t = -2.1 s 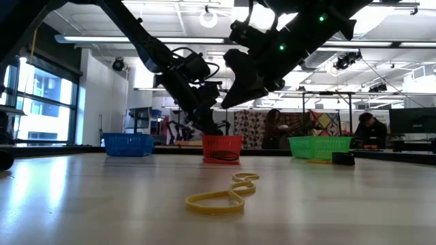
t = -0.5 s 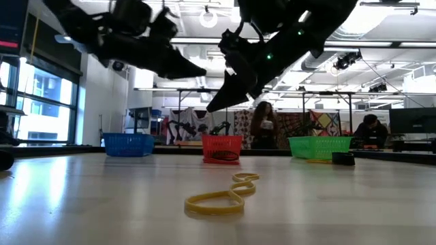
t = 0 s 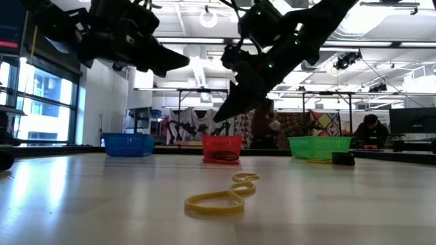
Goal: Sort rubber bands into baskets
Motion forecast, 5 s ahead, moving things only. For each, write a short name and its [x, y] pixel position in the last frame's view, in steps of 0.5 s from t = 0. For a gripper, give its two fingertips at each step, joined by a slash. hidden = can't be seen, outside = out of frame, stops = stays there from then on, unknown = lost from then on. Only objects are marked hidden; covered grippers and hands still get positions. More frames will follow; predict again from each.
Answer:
robot's left gripper: [189, 62]/[188, 61] [186, 60]/[185, 59] [178, 49]/[178, 49] [167, 36]/[167, 36] [157, 27]/[157, 26] [157, 27]/[157, 26] [160, 32]/[160, 32] [156, 41]/[156, 41] [155, 44]/[154, 44] [156, 48]/[155, 48] [156, 60]/[156, 60]
robot's right gripper: [215, 120]/[215, 120] [224, 129]/[224, 129] [233, 131]/[233, 131] [244, 124]/[245, 128] [249, 121]/[251, 126] [258, 118]/[259, 125] [250, 109]/[252, 120] [241, 155]/[246, 151] [260, 185]/[262, 177] [261, 178]/[261, 177] [257, 173]/[257, 168]

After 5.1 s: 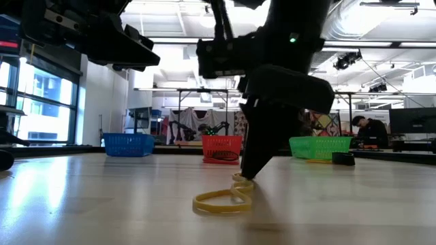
yellow rubber band: [225, 195] [236, 179] [252, 158] [278, 127] [304, 106] [320, 123] [319, 132] [319, 139] hidden hidden hidden
robot's left gripper: [156, 61]/[156, 61] [155, 64]/[154, 64] [161, 62]/[161, 62] [160, 73]/[160, 73] [161, 71]/[161, 71] [161, 72]/[161, 72] [160, 74]/[160, 74] [161, 75]/[161, 75] stops
robot's right gripper: [252, 176]/[251, 169] [255, 180]/[254, 180] [263, 111]/[263, 111] [282, 81]/[282, 81] [310, 75]/[310, 75] [316, 112]/[316, 112] [313, 129]/[314, 129] [312, 131]/[315, 130] [286, 124]/[290, 124] [246, 112]/[250, 115] [235, 137]/[239, 135]

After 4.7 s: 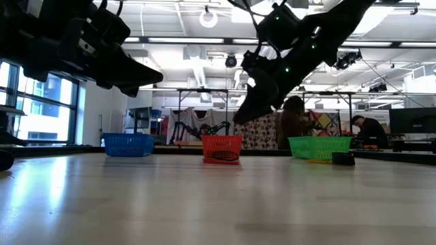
thin black rubber band: [224, 156] [224, 156] [224, 156] [224, 154] [219, 137] [213, 119] [216, 133] [218, 143] hidden hidden hidden
robot's left gripper: [161, 78]/[161, 78] [162, 78]/[162, 78] [162, 78]/[162, 78] [161, 80]/[161, 80] [161, 81]/[161, 81] [161, 81]/[161, 81] [160, 83]/[160, 83] [160, 84]/[160, 84] [161, 85]/[161, 85] [159, 80]/[159, 80] [121, 46]/[121, 46]
robot's right gripper: [235, 121]/[240, 123] [232, 150]/[237, 148] [235, 154]/[238, 152] [235, 159]/[237, 158] [218, 136]/[219, 136] [219, 118]/[219, 117] [224, 130]/[224, 130] [228, 137]/[229, 137] [223, 127]/[227, 127] [213, 109]/[214, 109] [235, 101]/[235, 101]

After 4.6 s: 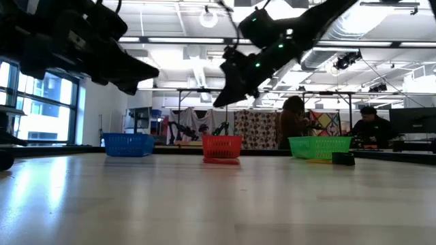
red rubber band: hidden hidden hidden hidden hidden hidden hidden [59, 114] [94, 114] [127, 118] hidden
robot's left gripper: [158, 75]/[158, 75] [111, 48]/[111, 48] outside outside outside outside outside outside [103, 104]/[103, 104] [131, 108]/[131, 108] [138, 114]/[138, 114]
robot's right gripper: [214, 107]/[214, 107] [236, 100]/[236, 100] stops

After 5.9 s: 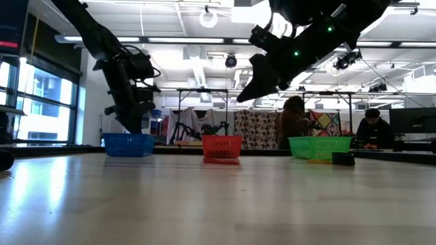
robot's left gripper: [138, 135]/[140, 135] [149, 120]/[153, 121] [161, 94]/[162, 93] [134, 83]/[129, 78] [24, 93]/[19, 82] outside outside outside outside outside outside
robot's right gripper: [238, 101]/[238, 101] [243, 107]/[243, 107] [244, 113]/[244, 113] [244, 113]/[244, 113] [244, 113]/[244, 113] [244, 127]/[244, 127] [241, 134]/[241, 134] stops

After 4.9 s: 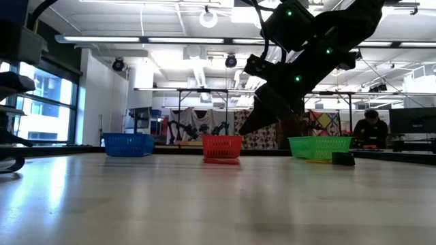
wide black rubber band: [10, 163] [9, 162] [14, 155] [132, 124] [193, 105] [208, 112] [216, 132] [215, 137] hidden hidden hidden
robot's left gripper: outside outside outside [138, 121]/[138, 121] [193, 98]/[193, 98] [209, 114]/[209, 114] [217, 134]/[217, 134] [214, 139]/[214, 139] [217, 133]/[218, 133] [215, 131]/[216, 132] [215, 104]/[215, 104]
robot's right gripper: [241, 133]/[241, 133] [241, 133]/[241, 133] [241, 134]/[241, 134] [237, 128]/[237, 128] [238, 127]/[238, 127] [238, 127]/[238, 127] [239, 128]/[239, 128] [239, 129]/[239, 129] [241, 130]/[241, 130] [242, 131]/[242, 131] [254, 142]/[254, 142]

